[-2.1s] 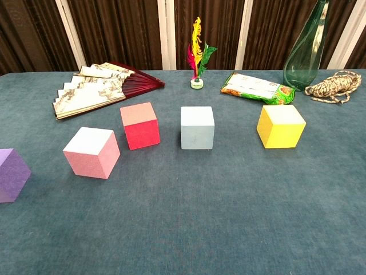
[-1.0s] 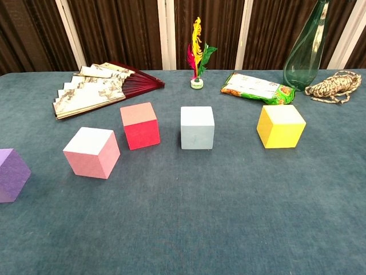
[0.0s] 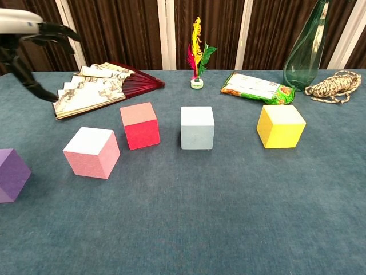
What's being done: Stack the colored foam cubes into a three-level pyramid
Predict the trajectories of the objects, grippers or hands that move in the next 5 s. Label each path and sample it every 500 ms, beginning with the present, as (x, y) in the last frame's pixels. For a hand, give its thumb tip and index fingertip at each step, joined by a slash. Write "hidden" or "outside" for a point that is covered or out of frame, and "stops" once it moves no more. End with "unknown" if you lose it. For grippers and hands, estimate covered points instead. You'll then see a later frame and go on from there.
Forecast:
red foam cube: (140, 125) (140, 125) (140, 125) (141, 126) (141, 123) (151, 127) (155, 127) (160, 128) (162, 128) stops
left robot hand: (57, 99)/(79, 40) (116, 108)/(127, 58) (137, 124)/(143, 79) (149, 127)/(153, 90) (150, 124)/(157, 89) (159, 127)/(169, 93) (164, 128)/(174, 93) (169, 131)/(179, 96) (172, 129)/(182, 95) (171, 133)/(182, 96) (164, 135)/(175, 95)

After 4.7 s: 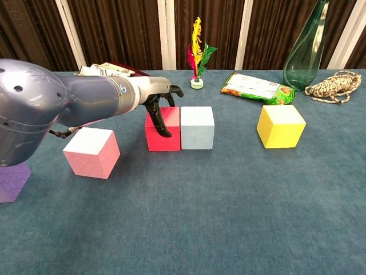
left robot hand: (170, 136)/(182, 96) (159, 135)/(171, 93) (161, 134)/(172, 93) (163, 132)/(173, 93) (162, 133)/(172, 94) (150, 133)/(162, 92) (136, 124)/(148, 84) (135, 121)/(146, 83) (144, 121)/(154, 86) (149, 119)/(160, 85) (142, 121)/(152, 87)

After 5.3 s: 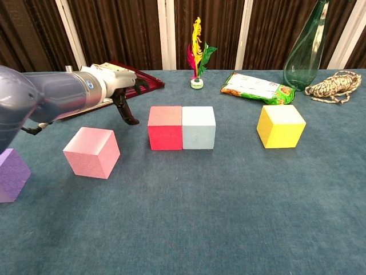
pink foam cube: (93, 152) (93, 152) (93, 152) (93, 152) (93, 152) (93, 142) (105, 124) (120, 122) (127, 126) (129, 128) (130, 128)
left robot hand: (138, 123)/(148, 88) (115, 101)/(129, 55) (75, 125)/(108, 73) (73, 157)/(114, 106) (77, 161)/(117, 110) (84, 151)/(117, 99) (99, 130)/(122, 81) (115, 128)/(136, 82) (123, 132)/(144, 87) (127, 133)/(147, 88) (129, 134)/(149, 89)

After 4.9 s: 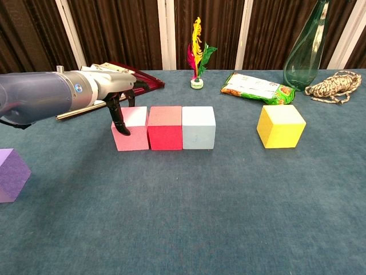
red foam cube: (165, 128) (165, 128) (165, 128) (165, 128) (165, 128) (165, 128) (165, 128) (167, 128) (171, 127) (175, 128) (176, 128)
light blue foam cube: (198, 127) (198, 127) (198, 127) (198, 127) (198, 127) (198, 127) (198, 127) (200, 127) (204, 127) (207, 127) (208, 127)
pink foam cube: (130, 128) (130, 128) (130, 128) (130, 128) (130, 128) (130, 128) (130, 128) (133, 128) (139, 127) (142, 127) (143, 127)
left robot hand: (129, 134)/(149, 89) (129, 135)/(149, 89) (129, 135)/(149, 90) (123, 137)/(145, 95) (92, 124)/(115, 81) (100, 125)/(121, 82) (106, 124)/(126, 86) (115, 125)/(135, 90) (122, 128)/(140, 92) (125, 129)/(142, 91) (119, 124)/(136, 84)

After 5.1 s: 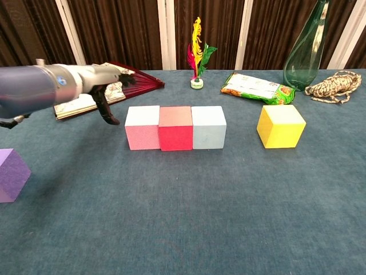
yellow foam cube: (280, 127) (280, 127) (280, 127) (280, 127) (280, 127) (280, 127) (281, 127) (274, 111) (262, 80) (223, 69) (202, 88)
left robot hand: (118, 123)/(134, 82) (47, 91)/(59, 31) outside outside outside outside outside outside outside outside outside
right robot hand: outside outside outside outside (311, 125)/(282, 84) (295, 129)/(269, 90) (290, 132)/(268, 96) (283, 115)/(263, 78) (271, 83)/(252, 41) (231, 72)/(209, 27) (208, 92)/(184, 49)

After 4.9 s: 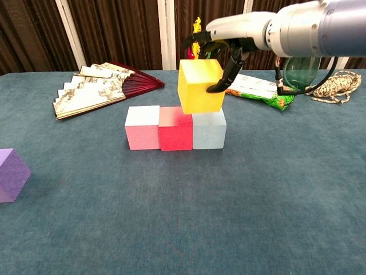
yellow foam cube: (202, 86) (204, 100) (202, 98) (199, 99) stops
right robot hand: (208, 90)/(184, 47) (208, 103)/(187, 64) (204, 101)/(187, 62) (201, 101)/(184, 64) (200, 104)/(185, 67) (200, 105)/(184, 68) (198, 103)/(183, 65) (199, 104)/(184, 68) (197, 102)/(182, 65) (199, 104)/(183, 67) (203, 109)/(185, 72)

